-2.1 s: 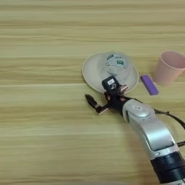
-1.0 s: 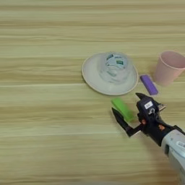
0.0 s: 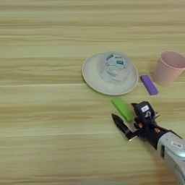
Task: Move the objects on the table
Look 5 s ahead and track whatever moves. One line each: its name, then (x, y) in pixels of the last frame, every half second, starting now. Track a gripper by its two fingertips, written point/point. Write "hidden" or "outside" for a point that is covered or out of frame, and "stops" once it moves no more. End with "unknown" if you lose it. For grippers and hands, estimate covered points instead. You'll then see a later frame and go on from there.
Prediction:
green block: (123, 110) (123, 110) (124, 109) (111, 111) (82, 104) (75, 91) stops
black robot gripper: (112, 114)/(131, 103) (116, 110)/(127, 104) (118, 109)/(127, 105) (106, 112)/(113, 106) (77, 106)/(84, 99) (70, 92)/(79, 87) (69, 92)/(83, 83) (77, 85)/(98, 72) (112, 82)/(138, 74) (130, 87)/(156, 83) (133, 89)/(157, 86)

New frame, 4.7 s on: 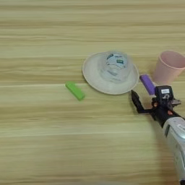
purple block: (149, 85) (147, 85) (145, 85) (144, 85) (143, 85) (139, 84) (144, 91) (136, 104) (124, 107) (112, 106) (110, 106)
beige plate: (111, 73) (110, 72) (109, 71) (109, 71) (108, 71) (106, 70) stops
clear tape roll: (116, 67) (114, 66) (114, 65) (113, 65) (113, 65) (110, 64) stops
black robot gripper: (132, 90)/(157, 87) (133, 88)/(158, 86) (134, 87)/(157, 86) (135, 87)/(153, 85) (135, 86)/(149, 85) (134, 87)/(144, 87) (141, 96)/(150, 94) (135, 111)/(144, 107) (123, 113)/(133, 107) (111, 113)/(122, 104) (119, 104)/(139, 97)

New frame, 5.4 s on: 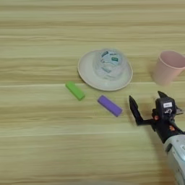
pink cup: (169, 68) (169, 68) (169, 68) (169, 68) (169, 68) (169, 67) (168, 67) (169, 70) (167, 80) (166, 81) (166, 81)
black robot gripper: (130, 95)/(158, 91) (143, 92)/(174, 92) (148, 84)/(176, 85) (149, 77)/(177, 79) (150, 73)/(176, 75) (151, 69)/(176, 72) (152, 68)/(175, 70) (153, 70)/(177, 73) (150, 80)/(174, 82) (146, 87)/(174, 89) (145, 89)/(176, 91)

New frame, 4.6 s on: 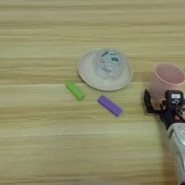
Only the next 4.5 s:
purple block: (110, 106) (110, 106) (110, 106) (110, 106) (110, 106) (110, 106) (110, 106) (110, 106) (115, 101) (131, 83)
black robot gripper: (146, 89)/(174, 91) (145, 89)/(176, 90) (143, 110)/(173, 108) (120, 118)/(146, 107) (106, 120)/(127, 106) (105, 114)/(122, 103) (103, 108)/(116, 100) (103, 105)/(112, 99) (108, 100)/(116, 95) (125, 82)/(133, 76)

